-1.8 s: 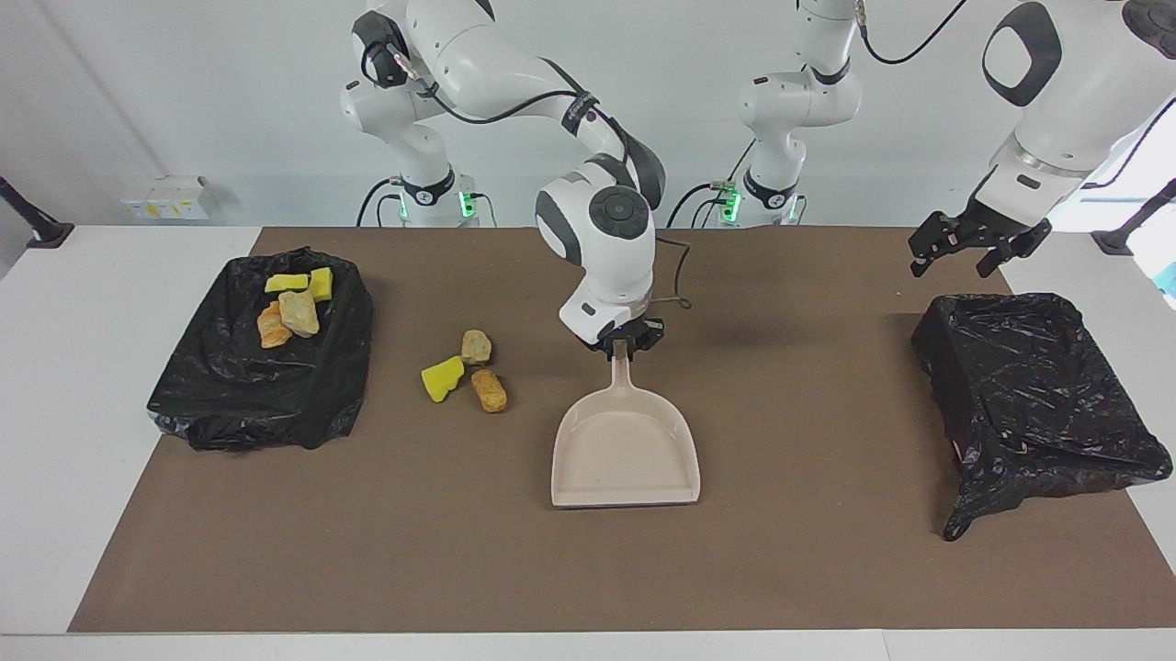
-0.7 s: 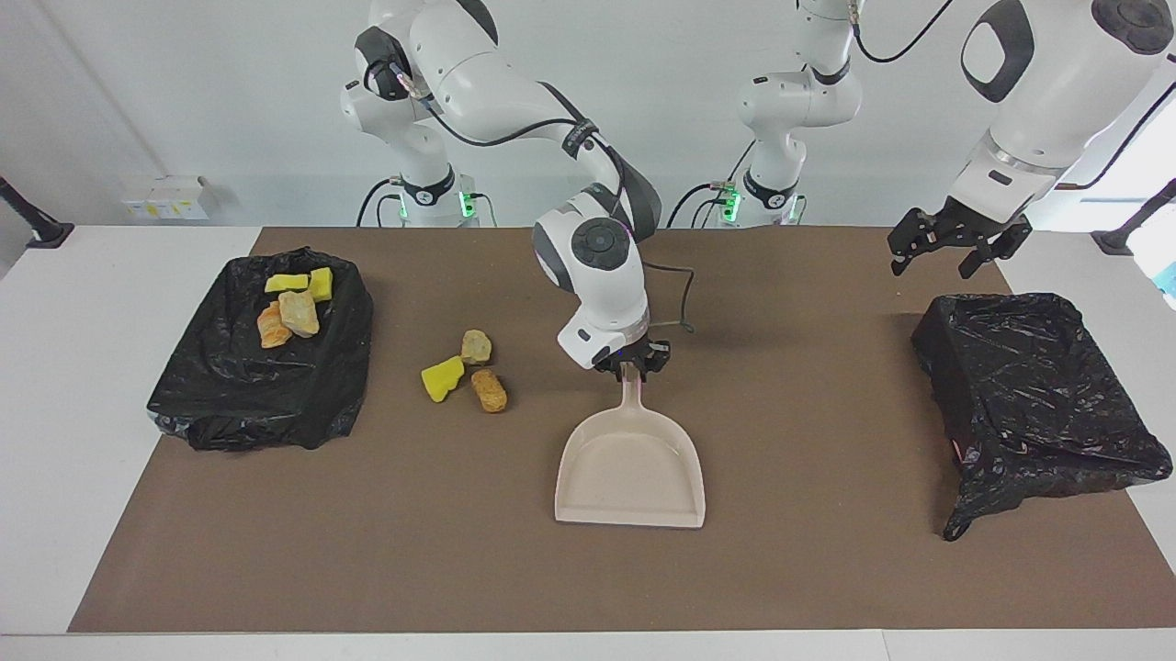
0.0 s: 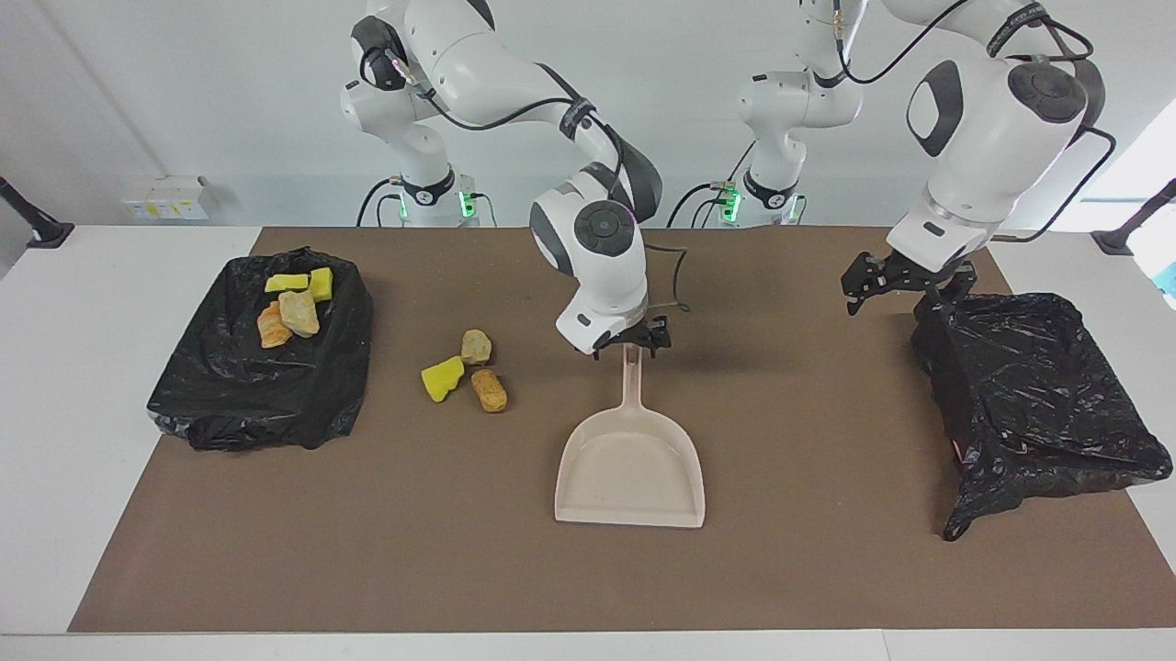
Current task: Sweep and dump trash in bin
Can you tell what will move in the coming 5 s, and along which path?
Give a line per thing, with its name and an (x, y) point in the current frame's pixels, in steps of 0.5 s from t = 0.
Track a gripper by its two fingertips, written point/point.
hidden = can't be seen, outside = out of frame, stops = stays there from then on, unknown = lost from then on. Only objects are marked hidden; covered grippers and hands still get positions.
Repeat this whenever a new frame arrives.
beige dustpan: (630, 457) (630, 457) (630, 457) (630, 457) (630, 457) (630, 457) (662, 468) (686, 472) (676, 446) (642, 389) (623, 368)
beige brush with black bristles: hidden (627, 281) (627, 281) (627, 281) (627, 281) (627, 281) (579, 294) (518, 314) (447, 348) (409, 384) (466, 373)
yellow sponge piece: (441, 378) (441, 378) (441, 378) (441, 378) (441, 378) (441, 378) (441, 378) (441, 378) (441, 378) (448, 377) (493, 367)
robot's left gripper: (840, 324)/(902, 330) (784, 359)/(843, 367) (694, 373)/(749, 383) (635, 370)/(688, 377) (614, 380)/(663, 386) (625, 383)/(649, 385) (657, 396)/(674, 398) (715, 385)/(732, 392) (732, 367)/(745, 380) (707, 343)/(714, 357) (678, 320)/(683, 333)
robot's right gripper: (596, 333)/(648, 330) (595, 243)/(643, 237) (591, 221)/(633, 214) (600, 233)/(641, 225) (606, 241)/(636, 235) (612, 245)/(624, 243) (592, 253)/(604, 251) (500, 265)/(514, 265) (384, 321)/(398, 322) (415, 327)/(429, 327) (489, 316)/(502, 315)

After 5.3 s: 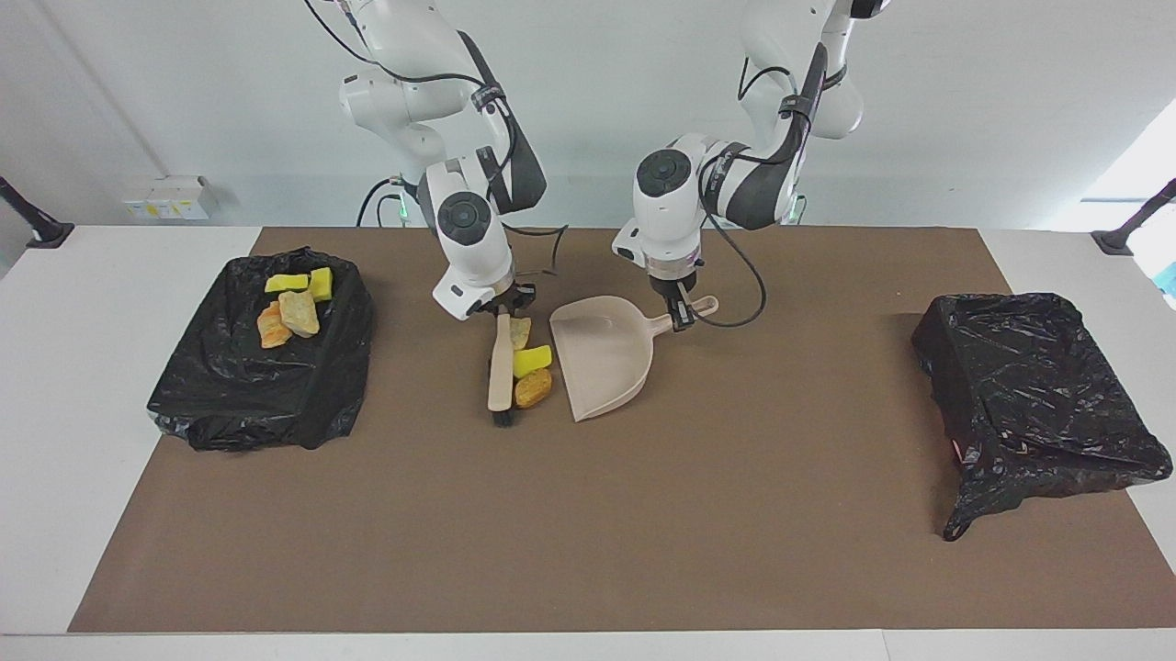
beige dustpan: (608, 353) (605, 347) (610, 351) (610, 341) (610, 338) (622, 346) (663, 363) (749, 374) (829, 373) (903, 364) (1046, 339)
beige brush with black bristles: (502, 365) (564, 351) (489, 314) (499, 312) (542, 314) (535, 299) (551, 274) (570, 267) (579, 272) stops
yellow sponge piece: (531, 360) (606, 334) (614, 340) (616, 332) (616, 327) (629, 335) (672, 348) (759, 358) (838, 358) (911, 349) (1052, 324)
pale tan food piece: (518, 334) (527, 343) (529, 340) (535, 340) (572, 340) (593, 346) (638, 362) (724, 372) (803, 372) (876, 364) (1021, 342)
orange-brown nugget: (533, 387) (592, 375) (615, 380) (614, 370) (616, 367) (626, 376) (672, 396) (764, 412) (845, 415) (920, 406) (1073, 377)
robot's left gripper: (671, 312)/(676, 325) (669, 322)/(673, 334) (679, 325)/(683, 338) (678, 313)/(681, 325) (678, 315)/(682, 327) (695, 332)/(699, 344) (735, 344)/(740, 357) (839, 357)/(847, 373) (951, 353)/(960, 370) (1082, 329)/(1094, 344) outside
robot's right gripper: (544, 302)/(557, 301) (564, 287)/(577, 286) (488, 254)/(501, 255) (509, 264)/(521, 263) (549, 263)/(562, 261) (526, 240)/(539, 238) (544, 209)/(557, 208) (564, 219)/(576, 219) (579, 228)/(591, 227) (578, 233)/(589, 233) (572, 236)/(599, 236)

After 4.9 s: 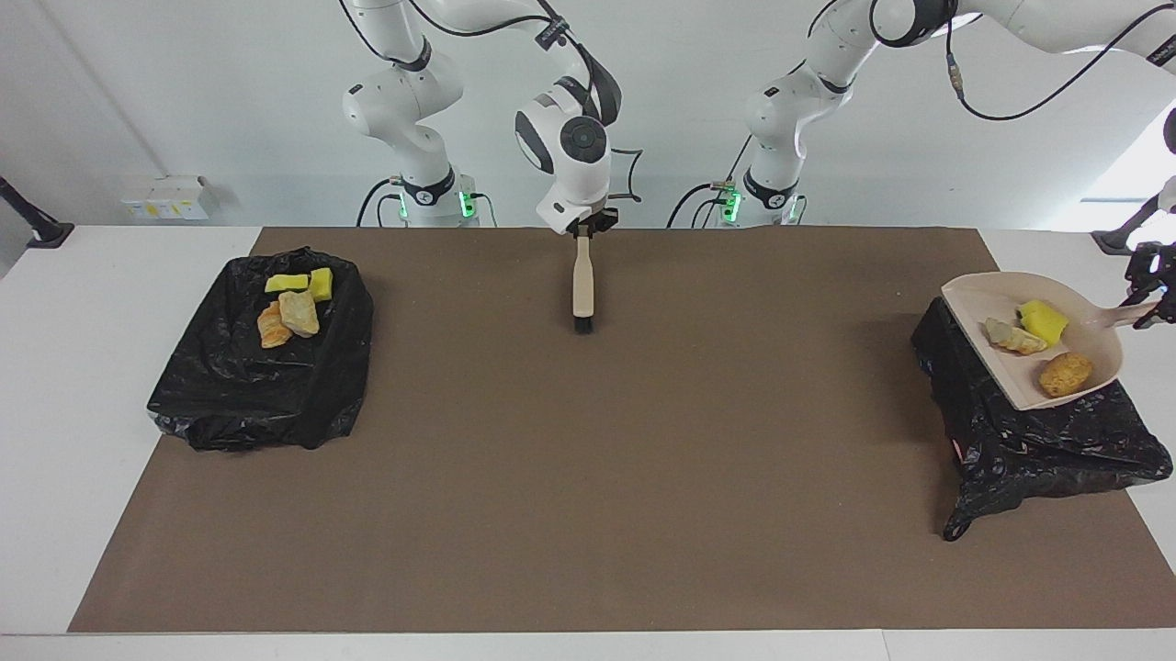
beige dustpan: (1036, 336) (1097, 356) (1114, 350) (1134, 338) (1136, 331) (1080, 338) (959, 364) (919, 382) (845, 415) (776, 421) (646, 426)
yellow sponge piece: (1042, 321) (1106, 336) (1104, 335) (1089, 352) (1080, 392) stops
pale tan food piece: (1012, 338) (1066, 362) (1032, 379) (1002, 393) (1000, 404) (1000, 404) hidden (1000, 404) stops
orange-brown nugget: (1066, 375) (1112, 391) (1081, 401) (1043, 407) stops
robot's left gripper: (1165, 303)/outside outside outside outside outside (1168, 252)/outside (1035, 293)/(1052, 306) (951, 322)/(969, 332) (838, 338)/(857, 344) (727, 338)/(743, 343) (650, 345)/(667, 348)
robot's right gripper: (573, 235)/(595, 235) (559, 260)/(605, 260) (519, 277)/(571, 281) (436, 271)/(494, 277) (407, 261)/(466, 267) (384, 254)/(445, 259) (286, 237)/(351, 240) (254, 225)/(321, 227) (258, 210)/(324, 212) (269, 210)/(335, 211) (267, 210)/(333, 211)

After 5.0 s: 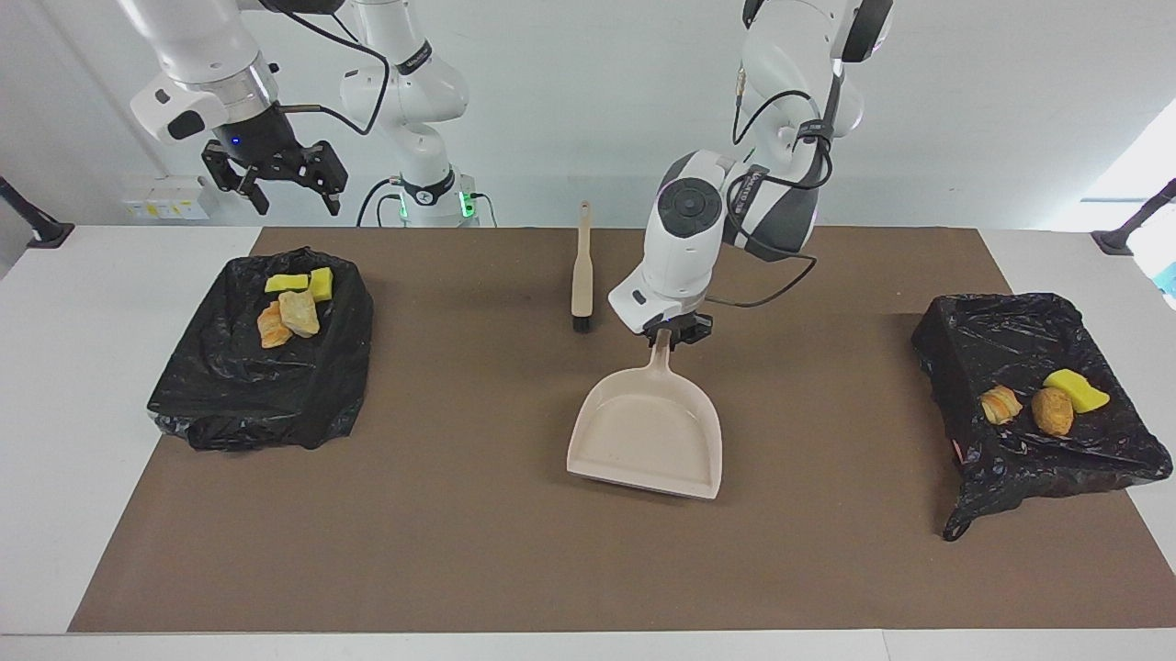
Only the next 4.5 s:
beige dustpan: (647, 426) (625, 430) (621, 439) stops
robot's left gripper: (651, 345)/(668, 348) (613, 363)/(630, 364) (605, 370)/(640, 370) (668, 377)/(724, 372) (767, 381)/(826, 382) (891, 337)/(955, 343) (917, 295)/(982, 301) (903, 260)/(967, 268) stops

